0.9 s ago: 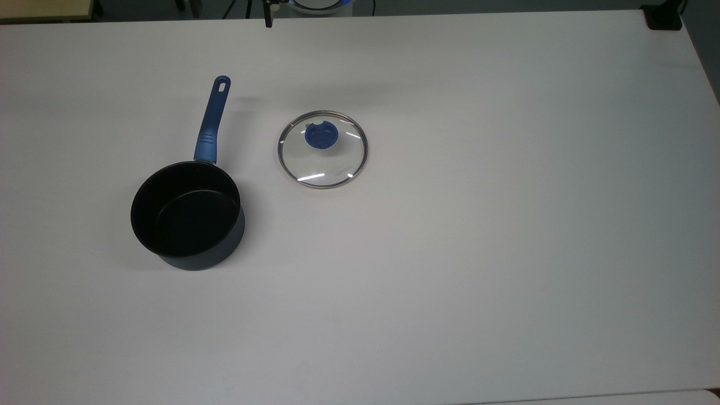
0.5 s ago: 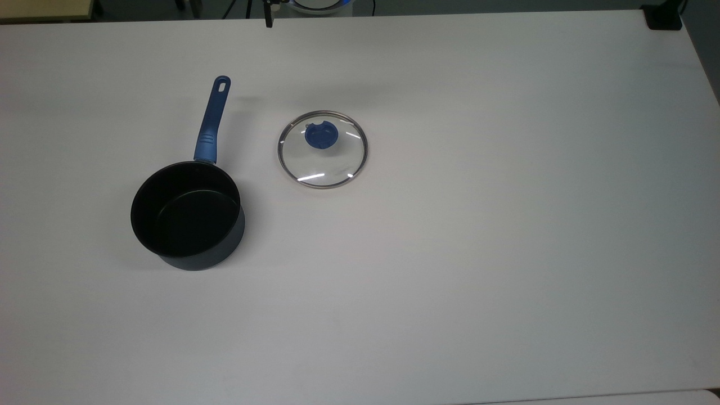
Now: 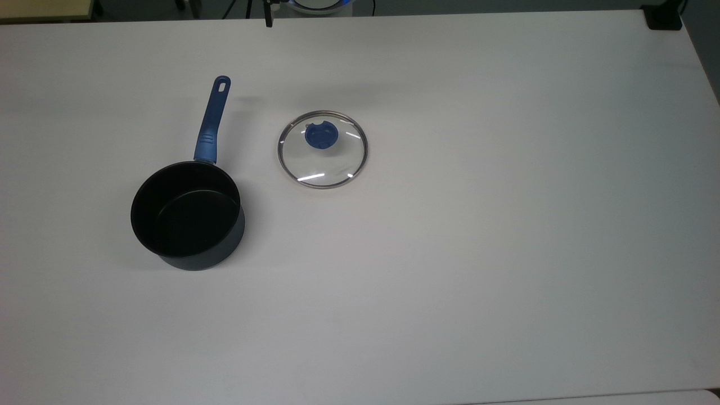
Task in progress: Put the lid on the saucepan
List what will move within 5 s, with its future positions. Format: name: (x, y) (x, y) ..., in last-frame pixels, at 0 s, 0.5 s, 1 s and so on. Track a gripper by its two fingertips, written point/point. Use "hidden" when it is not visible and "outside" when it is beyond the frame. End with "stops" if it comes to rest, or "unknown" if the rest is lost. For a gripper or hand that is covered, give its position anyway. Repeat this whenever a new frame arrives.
glass lid with blue knob: (323, 149) (323, 149) (323, 149) (323, 149) (327, 147) (333, 125) (232, 127) (184, 187) (176, 208) (186, 205) (187, 204)
black robot gripper: (197, 17)/(269, 26) (213, 24)/(281, 15) (255, 72)/(314, 71) (289, 116)/(342, 120) (307, 136)/(350, 140) (316, 112)/(352, 116) (210, 105)/(249, 111) (161, 168)/(199, 177) (151, 189)/(189, 199) (159, 176)/(202, 187) (151, 131)/(209, 144)

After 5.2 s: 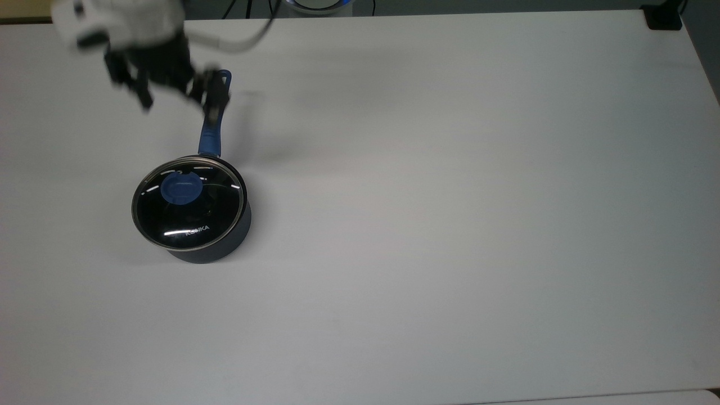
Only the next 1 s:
black robot gripper: (147, 110)/(213, 124) (206, 11)/(274, 22) (218, 29)/(287, 36)

